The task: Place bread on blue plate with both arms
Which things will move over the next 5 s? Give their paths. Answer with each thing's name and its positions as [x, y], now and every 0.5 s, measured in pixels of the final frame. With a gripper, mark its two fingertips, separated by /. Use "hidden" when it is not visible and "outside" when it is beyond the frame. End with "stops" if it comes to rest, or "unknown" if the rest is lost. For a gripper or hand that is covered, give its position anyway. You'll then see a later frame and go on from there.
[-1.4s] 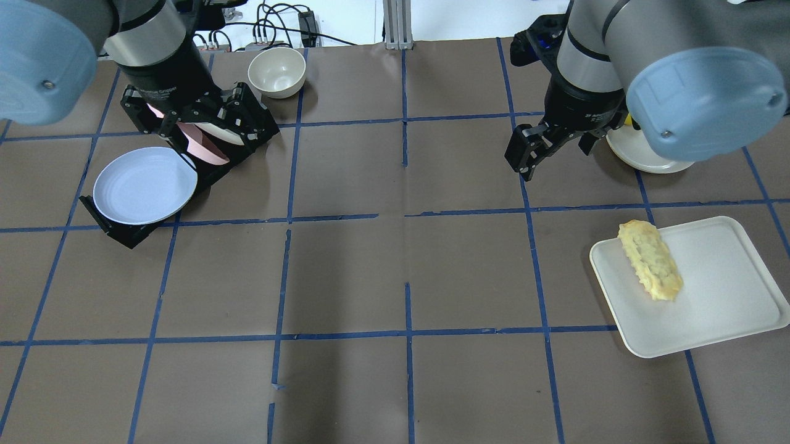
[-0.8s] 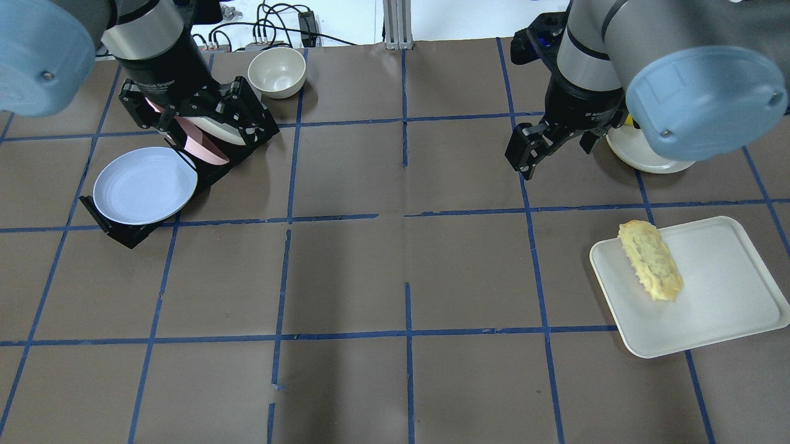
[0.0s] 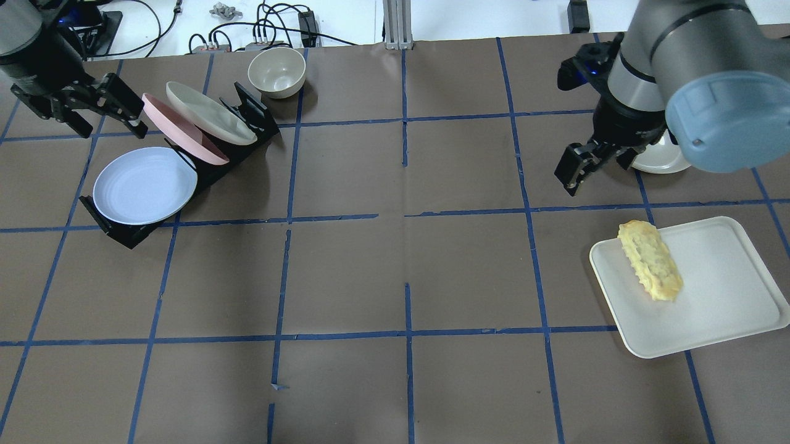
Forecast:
blue plate: [144, 185] [144, 185] [144, 185] [144, 185] [145, 186] [140, 187] [129, 188] [151, 193] [238, 204] [305, 208] [363, 208]
long yellow bread: [650, 260] [650, 260] [650, 260] [647, 263] [655, 239] [637, 216] [593, 206] [560, 202] [547, 208] [536, 206] [525, 200]
robot's left gripper: [93, 135]/[145, 136] [60, 140]/[102, 140] [60, 156]/[91, 153] [89, 173]/[115, 168] [106, 181]/[124, 176] [112, 179]/[115, 179] [90, 173]/[93, 172] [92, 180]/[95, 180] [179, 199]/[183, 198] [298, 196]/[302, 195] [352, 194]/[356, 194]
robot's right gripper: [570, 189]/[619, 166] [631, 227]/[672, 204] [633, 252]/[671, 230] [626, 265]/[660, 245] [644, 239]/[653, 235] [645, 202]/[650, 199] [603, 186]/[610, 183] [540, 186]/[548, 183] [533, 190]/[539, 188] [535, 189]/[542, 187] [529, 187]/[535, 185]

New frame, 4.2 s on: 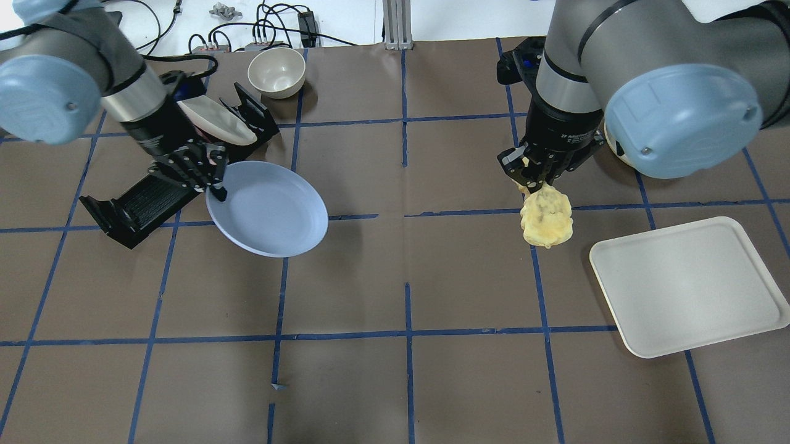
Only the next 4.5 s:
blue plate: [267, 208] [324, 208] [382, 207] [408, 205] stops
long yellow bread: [543, 210] [532, 204] [521, 198] [487, 179] [438, 175] [418, 189] [407, 193] stops
robot's left gripper: [220, 199]/[224, 198] [324, 195]/[328, 194] [360, 195]/[364, 194] [344, 185]/[373, 179] [259, 164]/[303, 153] [186, 174]/[241, 169] [170, 171]/[230, 169] [165, 164]/[227, 164] [161, 157]/[224, 157] [157, 160]/[222, 158]
robot's right gripper: [533, 191]/[540, 189] [534, 189]/[541, 187] [523, 184]/[530, 182] [477, 161]/[483, 159] [430, 158]/[435, 156] [410, 175]/[419, 171] [401, 174]/[438, 159] [445, 157]/[489, 140] [507, 137]/[562, 119] [522, 155]/[578, 138]

